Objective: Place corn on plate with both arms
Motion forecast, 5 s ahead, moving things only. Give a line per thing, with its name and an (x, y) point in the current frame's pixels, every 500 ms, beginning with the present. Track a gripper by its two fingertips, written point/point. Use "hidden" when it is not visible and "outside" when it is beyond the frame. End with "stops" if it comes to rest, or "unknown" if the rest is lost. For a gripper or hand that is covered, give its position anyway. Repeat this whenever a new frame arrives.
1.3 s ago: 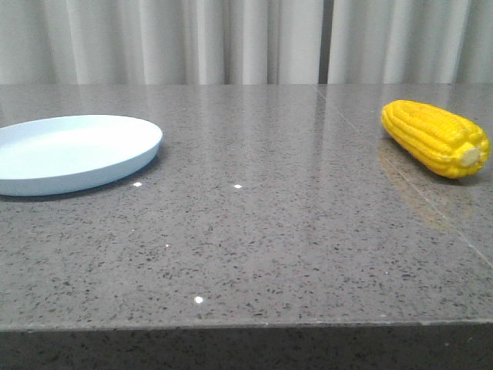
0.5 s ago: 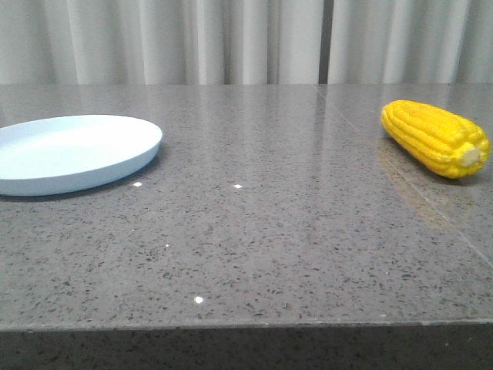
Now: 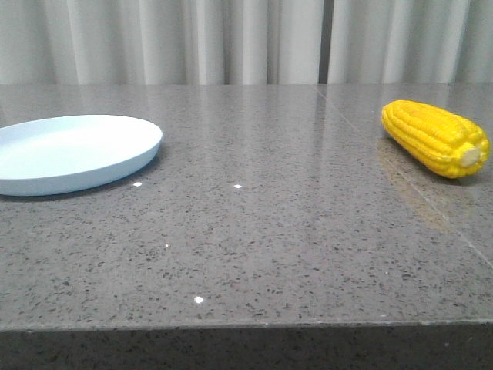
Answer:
light blue plate: (59, 155) (59, 155) (59, 155) (59, 155) (59, 155) (59, 155) (68, 150) (90, 135) (160, 139) (209, 153) (210, 157)
robot's left gripper: outside outside outside outside outside outside outside outside (79, 98)/(80, 97) (122, 138)/(123, 137) (100, 128)/(145, 112)

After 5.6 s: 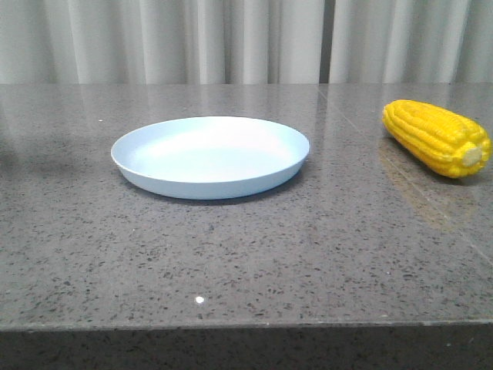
yellow corn cob: (436, 138) (436, 138) (436, 138) (436, 138) (436, 138) (436, 138) (439, 138) (438, 131) (366, 79) (245, 97) (221, 125)
robot's right gripper: outside outside outside outside outside (459, 33)/outside (409, 123)/(473, 133) (415, 121)/(453, 129) (348, 49)/(387, 58) (214, 85)/(255, 93) (203, 108)/(243, 117)

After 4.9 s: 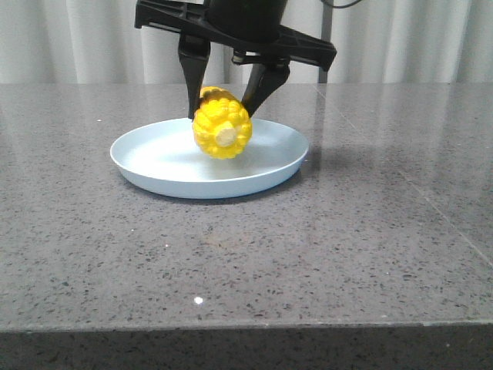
yellow corn cob: (221, 123) (220, 134) (216, 134) stops
robot's right gripper: (203, 107)/(243, 116) (203, 119)/(243, 127) (201, 73)/(263, 86) (295, 24)/(296, 24) (462, 38)/(462, 38) outside outside outside outside stops

